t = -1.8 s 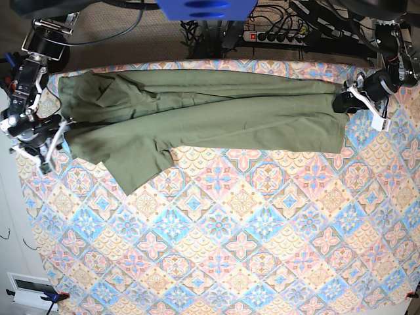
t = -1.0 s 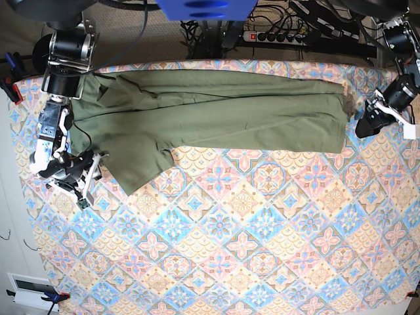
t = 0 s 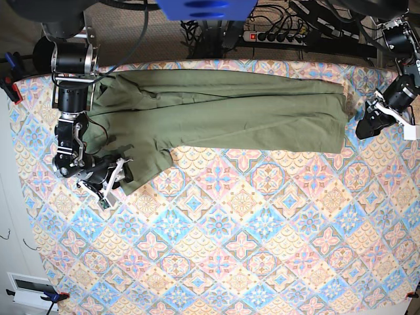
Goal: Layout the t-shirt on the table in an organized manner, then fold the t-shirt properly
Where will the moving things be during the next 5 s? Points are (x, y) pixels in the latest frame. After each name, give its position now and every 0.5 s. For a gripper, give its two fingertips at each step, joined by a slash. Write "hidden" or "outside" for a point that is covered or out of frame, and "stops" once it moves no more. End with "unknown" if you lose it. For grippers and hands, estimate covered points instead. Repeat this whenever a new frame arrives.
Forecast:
olive green t-shirt: (198, 116) (198, 116) (199, 116) (201, 114) (203, 112) (203, 111) (204, 111) (204, 110) (204, 110) (206, 111) (218, 112)
robot's left gripper: (362, 130)/(355, 131) (362, 129)/(355, 130) (362, 129)/(355, 130) (362, 130)/(355, 130) (363, 128)/(356, 130) (368, 135)/(358, 136) (351, 120)/(337, 121) (341, 113)/(327, 114) (325, 110)/(315, 111) (338, 113)/(337, 113) (382, 126)/(381, 126)
robot's right gripper: (129, 172)/(117, 177) (129, 177)/(118, 181) (132, 170)/(131, 170) (108, 157)/(107, 158) (97, 107)/(97, 107) (90, 96)/(81, 100) (82, 99)/(70, 104) (81, 108)/(69, 113) (81, 108)/(70, 112) (81, 108)/(70, 113) (91, 112)/(79, 117)

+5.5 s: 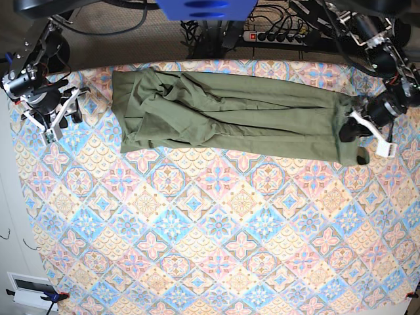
olive green t-shirt: (230, 114) (225, 114) (221, 114) (221, 114) (221, 114) (221, 114) (223, 114) (226, 114) (209, 119) (185, 127) (189, 138)
robot's left gripper: (340, 133)/(339, 133) (298, 122)/(297, 122) (300, 133)/(288, 129) (331, 127)/(317, 122) (334, 124)/(320, 119) (332, 118)/(319, 115) (333, 122)/(320, 120) (333, 125)/(320, 123) (334, 130)/(321, 127) (333, 130)/(321, 127) (314, 122)/(314, 122)
robot's right gripper: (79, 113)/(67, 117) (69, 113)/(57, 117) (69, 114)/(57, 117) (80, 108)/(68, 112) (111, 102)/(91, 111) (135, 108)/(117, 114) (149, 106)/(133, 110) (168, 103)/(152, 108) (161, 101)/(160, 101) (102, 131)/(100, 131) (113, 154)/(111, 154)

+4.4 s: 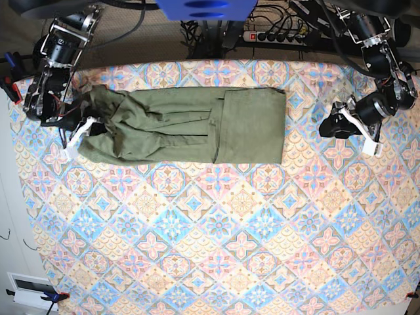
olive green t-shirt: (184, 125) (188, 136) (201, 140) (213, 138) (217, 138) (220, 138) (221, 137) (222, 136) (224, 134) stops
robot's left gripper: (334, 130)/(320, 127) (320, 127)/(320, 127) (277, 126)/(277, 126) (255, 137)/(254, 137) (254, 138)/(253, 138) (260, 139)/(259, 139) (275, 134)/(274, 134) (275, 135)/(274, 135) (286, 133)/(286, 133) (273, 128)/(266, 124) (255, 120)/(240, 108)
robot's right gripper: (112, 126)/(111, 125) (99, 144)/(97, 144) (159, 155)/(157, 156) (204, 153)/(203, 154) (235, 137)/(224, 149) (236, 129)/(226, 141) (192, 137)/(188, 140) (247, 120)/(244, 125) (220, 145)/(216, 149) (229, 130)/(226, 134) (221, 133)/(218, 137)

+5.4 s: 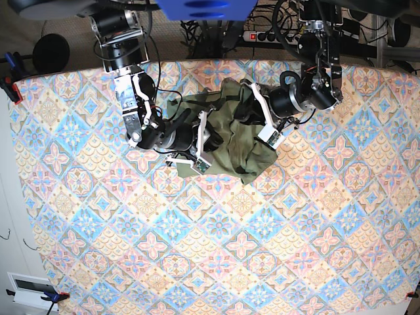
olive green t-shirt: (224, 132) (225, 131) (226, 128) (223, 124) (222, 124) (221, 123) (221, 122) (222, 121) (223, 122) (227, 123) (227, 122)
robot's left gripper: (242, 112)/(241, 111) (273, 102)/(272, 102) (282, 86)/(281, 85) (280, 97)/(280, 97) (280, 106)/(279, 106) (279, 108)/(279, 108) (283, 103)/(267, 93) (254, 151)/(237, 143) (259, 150)/(258, 150) (283, 148)/(282, 148) (295, 161)/(282, 161)
robot's right gripper: (216, 135)/(213, 139) (212, 129)/(208, 133) (208, 130)/(205, 134) (194, 118)/(191, 122) (212, 97)/(210, 102) (195, 95)/(193, 100) (177, 110)/(175, 115) (162, 128)/(159, 133) (165, 140)/(162, 144) (179, 135)/(176, 139) (179, 120)/(176, 124)

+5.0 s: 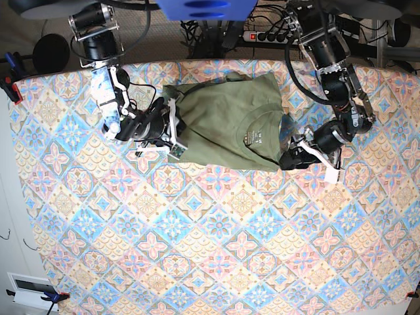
olive green t-shirt: (227, 122) (228, 120) (227, 120) (227, 119) (227, 120) (223, 126) (213, 139) (205, 153) stops
robot's left gripper: (295, 161)/(282, 161) (275, 145)/(264, 140) (263, 105)/(252, 100) (258, 94)/(247, 86) (232, 69)/(231, 69) (240, 89)/(240, 89) (253, 121)/(253, 121) (233, 151)/(233, 151) (280, 156)/(280, 156) (300, 157)/(300, 157) (297, 160)/(297, 160)
robot's right gripper: (179, 120)/(176, 124) (185, 123)/(182, 128) (181, 142)/(177, 146) (201, 160)/(197, 164) (196, 154)/(193, 157) (178, 139)/(176, 140) (139, 131)/(137, 132) (158, 139)/(156, 141) (203, 150)/(202, 151) (238, 169)/(236, 171) (241, 151)/(239, 152)

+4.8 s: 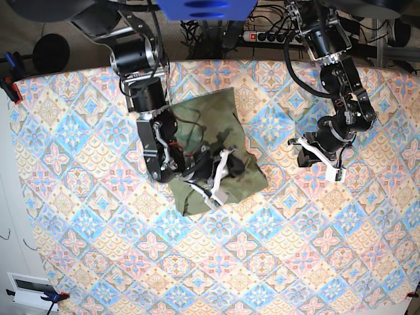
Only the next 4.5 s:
olive green t-shirt: (208, 154) (204, 152) (184, 154) (152, 159) (120, 164) stops
robot's left gripper: (299, 159)/(298, 159) (296, 161)/(296, 161) (298, 164)/(297, 164) (297, 161)/(297, 161) (293, 157)/(293, 157) (293, 157)/(293, 157) (293, 157)/(292, 157) (296, 139)/(295, 139) (319, 86)/(318, 86) (329, 31)/(329, 31)
robot's right gripper: (239, 160)/(238, 162) (237, 146)/(236, 147) (195, 153)/(194, 153) (149, 170)/(148, 171) (144, 165)/(142, 166) (128, 145)/(126, 145) (137, 133)/(135, 134) (106, 116)/(104, 117) (80, 75)/(78, 75) (82, 15)/(80, 15)

